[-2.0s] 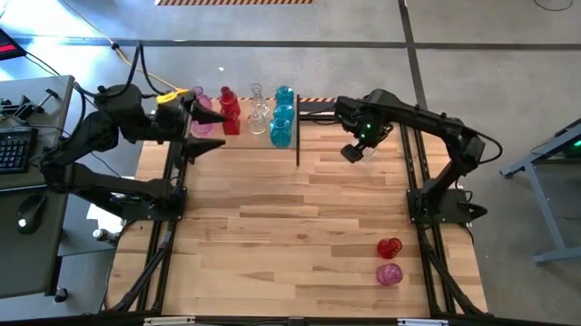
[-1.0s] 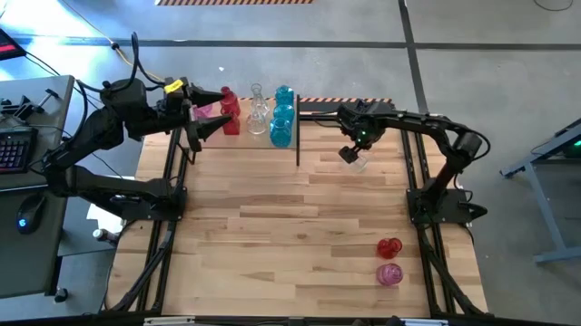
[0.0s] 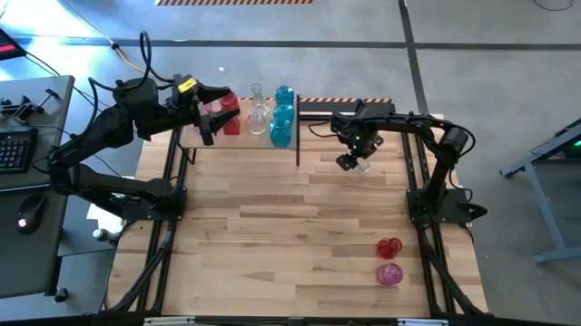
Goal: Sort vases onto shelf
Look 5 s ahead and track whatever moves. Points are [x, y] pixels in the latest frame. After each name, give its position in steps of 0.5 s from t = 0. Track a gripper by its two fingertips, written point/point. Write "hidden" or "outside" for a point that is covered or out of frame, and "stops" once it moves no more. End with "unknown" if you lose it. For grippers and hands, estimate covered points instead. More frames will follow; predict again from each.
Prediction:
clear glass vase: [361, 161] [358, 157] [343, 140] [318, 127] [288, 133] [268, 143] [247, 153] [242, 155] stops
robot's left gripper: [231, 90]/[239, 108] [231, 91]/[240, 109] [226, 96]/[232, 115] [228, 104]/[232, 123] [233, 118]/[231, 139] [240, 126]/[238, 145] [240, 128]/[237, 146] [248, 131]/[242, 147] [252, 132]/[245, 148] [251, 135]/[248, 144] [251, 136]/[248, 144]
robot's right gripper: [352, 167]/[362, 160] [350, 167]/[359, 159] [336, 149]/[347, 140] [317, 129]/[328, 121] [279, 143]/[287, 132] [252, 162]/[259, 148] [243, 167]/[249, 152] [240, 166]/[247, 151] stops

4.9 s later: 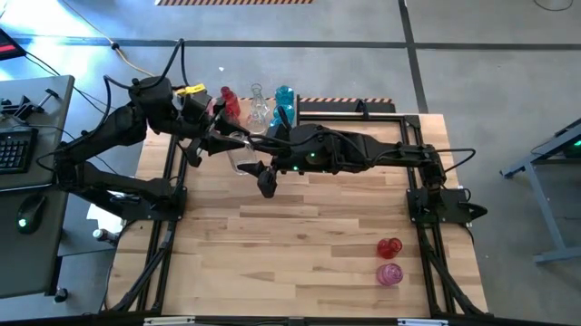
clear glass vase: [242, 153] [241, 155] [242, 154] [239, 154] [231, 143] [230, 123] [235, 124] [243, 130] [248, 133] [252, 134] [254, 134]
robot's left gripper: [251, 136]/[248, 144] [252, 137]/[248, 146] [252, 137]/[248, 146] [250, 139]/[247, 148] [239, 125]/[237, 134] [232, 103]/[236, 110] [231, 101]/[239, 105] [241, 114]/[249, 118] [249, 122]/[256, 127] [255, 122]/[262, 127] [258, 120]/[266, 124]
robot's right gripper: [240, 163]/[247, 148] [238, 161]/[247, 142] [239, 162]/[247, 143] [242, 160]/[253, 137] [258, 146]/[268, 123] [275, 119]/[287, 97] [286, 105]/[300, 85] [291, 98]/[305, 79] stops

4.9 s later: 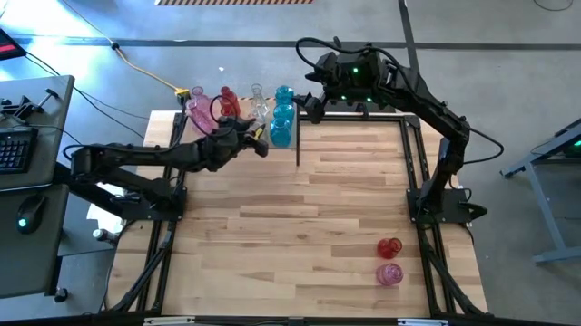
robot's left gripper: [257, 120]/[265, 124] [257, 119]/[265, 123] [255, 119]/[263, 123] [256, 119]/[264, 124] [254, 118]/[265, 124] [254, 114]/[266, 121] [249, 104]/[260, 112] [241, 108]/[249, 121] [243, 130]/[243, 147] [246, 141]/[244, 157] [247, 142]/[245, 159]
robot's right gripper: [292, 98]/[305, 79] [292, 98]/[305, 79] [292, 98]/[305, 79] [292, 98]/[305, 79] [292, 98]/[305, 79] [292, 98]/[305, 79] [292, 98]/[305, 79] [292, 98]/[305, 79] [290, 95]/[303, 76] [289, 114]/[302, 103] [314, 158]/[333, 149]

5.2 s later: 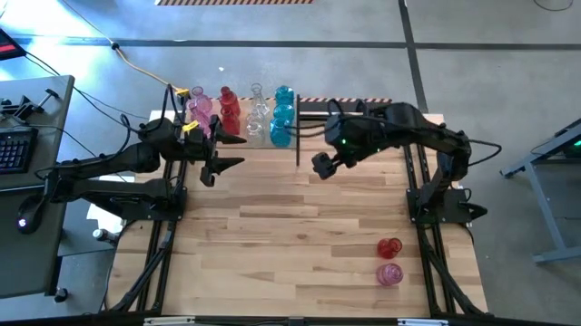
robot's left gripper: [247, 142]/[245, 159] [247, 142]/[245, 159] [247, 141]/[245, 158] [247, 140]/[246, 157] [246, 133]/[247, 149] [248, 131]/[249, 146] [254, 132]/[255, 147] stops
robot's right gripper: [314, 169]/[333, 159] [318, 200]/[338, 190] [321, 207]/[340, 194] [336, 188]/[351, 172] [372, 181]/[388, 169] [385, 205]/[403, 196] [390, 224]/[410, 217] [393, 238]/[414, 234] [394, 245]/[416, 241] [394, 247]/[416, 244] [392, 249]/[409, 248]

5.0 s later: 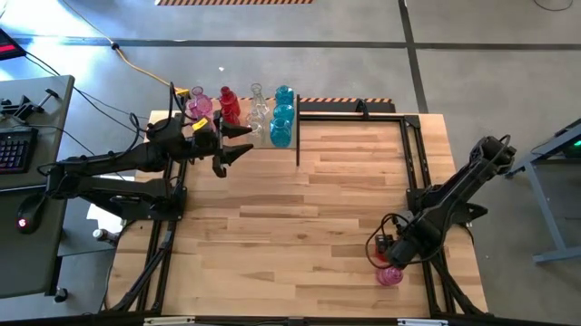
round red vase: [388, 251] [388, 250] [388, 247] [386, 248] [374, 246] [351, 236] [335, 225] [323, 218] [315, 209] [308, 197] [310, 194]
robot's left gripper: [253, 130]/[254, 145] [253, 130]/[254, 145] [253, 130]/[254, 145] [253, 131]/[254, 145] [257, 139]/[257, 154] [271, 163]/[269, 178] [283, 184]/[280, 198] [289, 191]/[286, 205] [292, 188]/[288, 203] stops
robot's right gripper: [392, 249]/[409, 248] [394, 250]/[403, 249] [396, 251]/[396, 251] [396, 249]/[396, 249] [381, 246]/[381, 246] [359, 234]/[359, 234] [346, 221]/[346, 221] [332, 214]/[332, 214] [328, 210]/[328, 210] [321, 197]/[321, 197] [321, 194]/[321, 194]

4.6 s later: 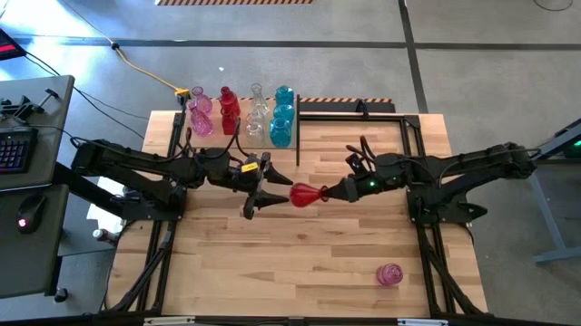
round red vase: [307, 195] [311, 194] [316, 194] [317, 196] [312, 200] [303, 201] [291, 197] [291, 198] [291, 200] stops
robot's left gripper: [294, 185]/[290, 200] [294, 185]/[290, 201] [294, 185]/[290, 200] [294, 185]/[290, 200] [292, 182]/[291, 198] [292, 181]/[291, 197] [292, 185]/[290, 201] [303, 186]/[302, 202] [307, 189]/[306, 202] stops
robot's right gripper: [320, 194]/[320, 194] [321, 194]/[321, 194] [324, 188]/[324, 188] [330, 192]/[330, 192] [321, 196]/[321, 196] [311, 197]/[311, 197] [301, 192]/[301, 192] [298, 193]/[298, 193] [299, 194]/[299, 194] stops

